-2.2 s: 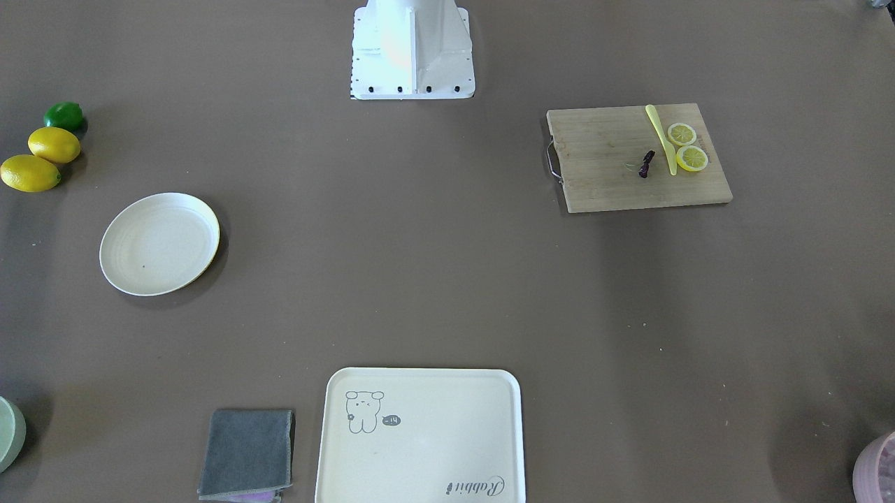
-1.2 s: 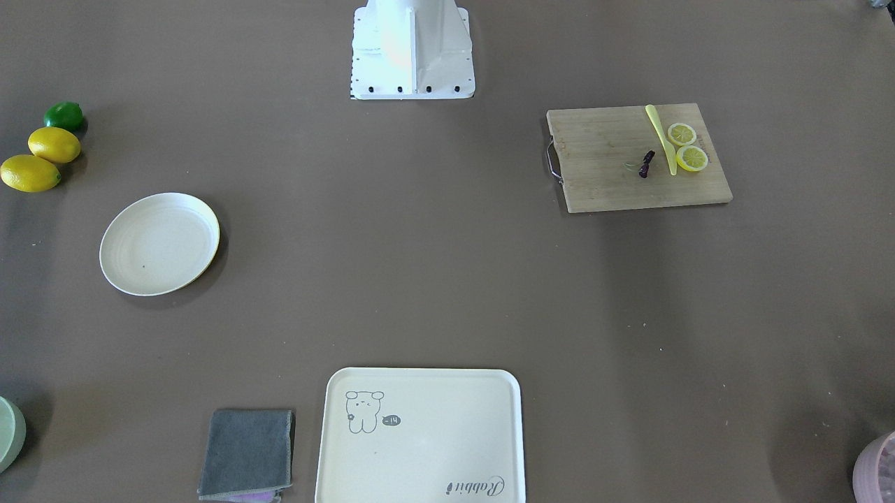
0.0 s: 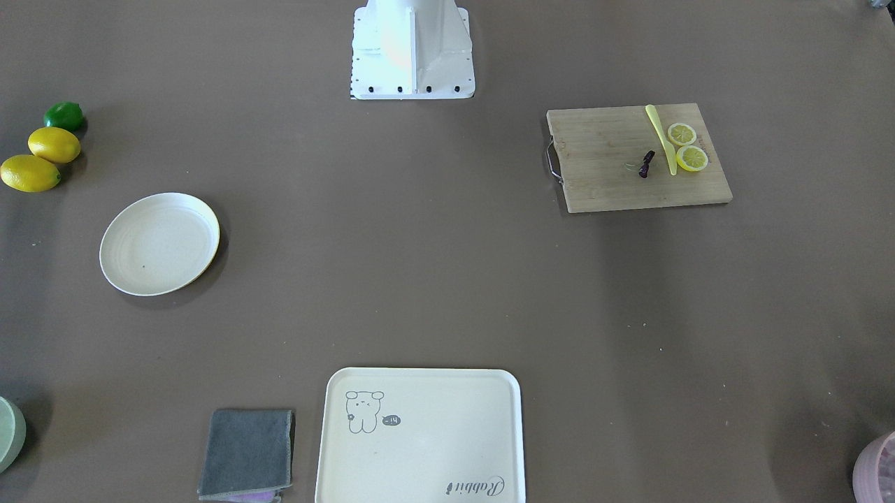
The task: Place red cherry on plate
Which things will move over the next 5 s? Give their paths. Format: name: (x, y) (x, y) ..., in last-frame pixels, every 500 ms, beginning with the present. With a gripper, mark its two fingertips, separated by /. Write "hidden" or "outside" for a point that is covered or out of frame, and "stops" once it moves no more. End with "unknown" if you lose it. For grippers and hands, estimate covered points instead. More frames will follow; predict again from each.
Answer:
robot's right gripper: outside outside outside outside outside outside outside outside (91, 276)/(36, 291) (126, 250)/(76, 268) (127, 246)/(86, 261)

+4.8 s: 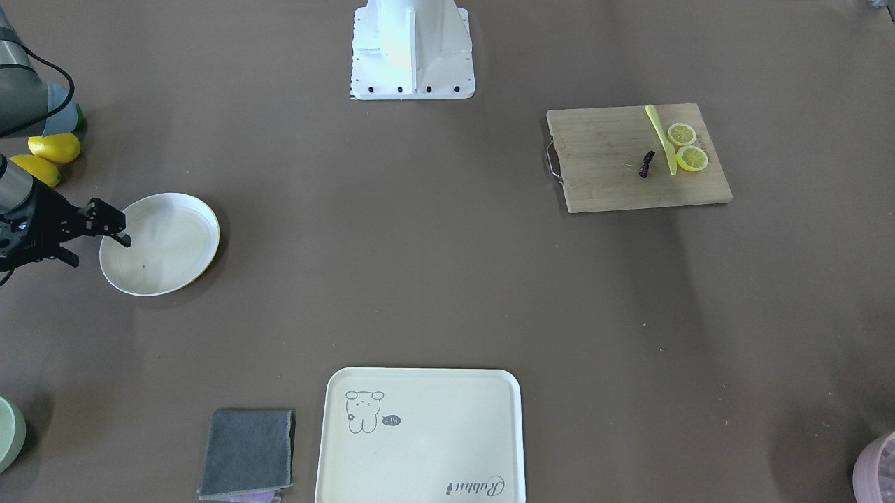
white round plate: (159, 245) (165, 241) (170, 238) (216, 237) (299, 239) (365, 236) (416, 234) stops
robot's left gripper: outside outside outside outside outside outside outside outside outside (883, 220)/(838, 214) (804, 176)/(759, 169)
robot's right gripper: (129, 243)/(81, 261) (118, 254)/(99, 261) (112, 259)/(109, 260) (123, 246)/(121, 247) (230, 252)/(228, 252) (339, 241)/(337, 242) (364, 240)/(361, 240) (373, 239)/(363, 241) (380, 236)/(337, 245) (317, 260)/(267, 269) (232, 279)/(179, 291)

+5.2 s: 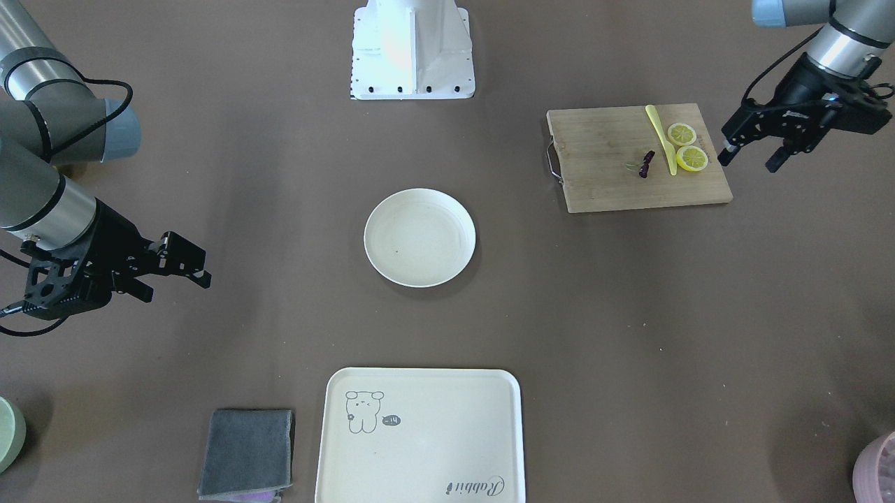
dark red cherry pair: (646, 163) (646, 163) (646, 163) (646, 164) (647, 165) (648, 166) (653, 158) (579, 184) (502, 209) (442, 227) (438, 237)
robot's left gripper: (768, 171)/(723, 165) (710, 168)/(667, 162) (677, 164)/(635, 156) (665, 171)/(626, 162) (653, 178)/(630, 173) (649, 174)/(644, 172) (653, 166)/(649, 165) (611, 185)/(607, 184) (494, 214)/(490, 214) (442, 235)/(438, 234) (441, 240)/(422, 234)
robot's right gripper: (209, 283)/(156, 296) (194, 286)/(140, 299) (189, 287)/(136, 299) stops

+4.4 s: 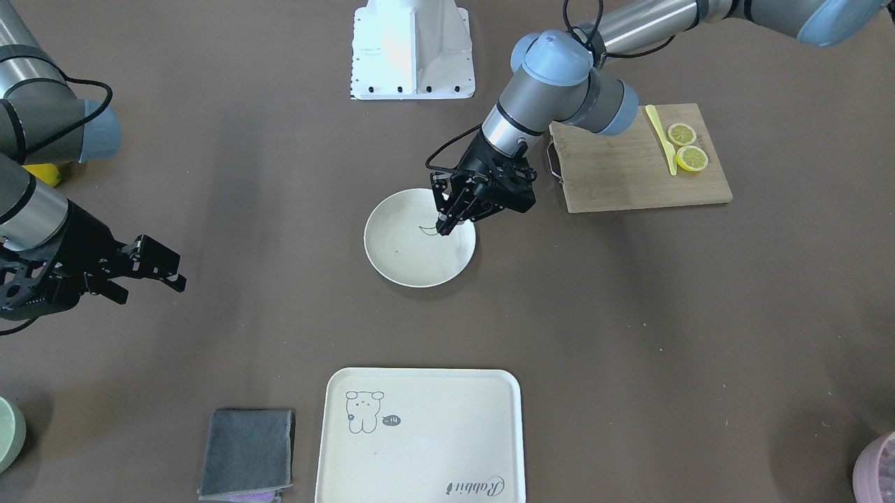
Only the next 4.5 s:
dark red cherry pair: (443, 225) (439, 235) (434, 245) (429, 255) stops
robot's left gripper: (445, 231)/(441, 230) (440, 240)/(426, 236) (454, 240)/(413, 229) (542, 281)/(497, 271) (758, 306)/(703, 288) outside/(840, 268) outside outside outside outside
robot's right gripper: (182, 287)/(128, 299) (184, 286)/(130, 298) (181, 283)/(127, 295) (137, 283)/(83, 295) (45, 285)/outside outside outside outside stops

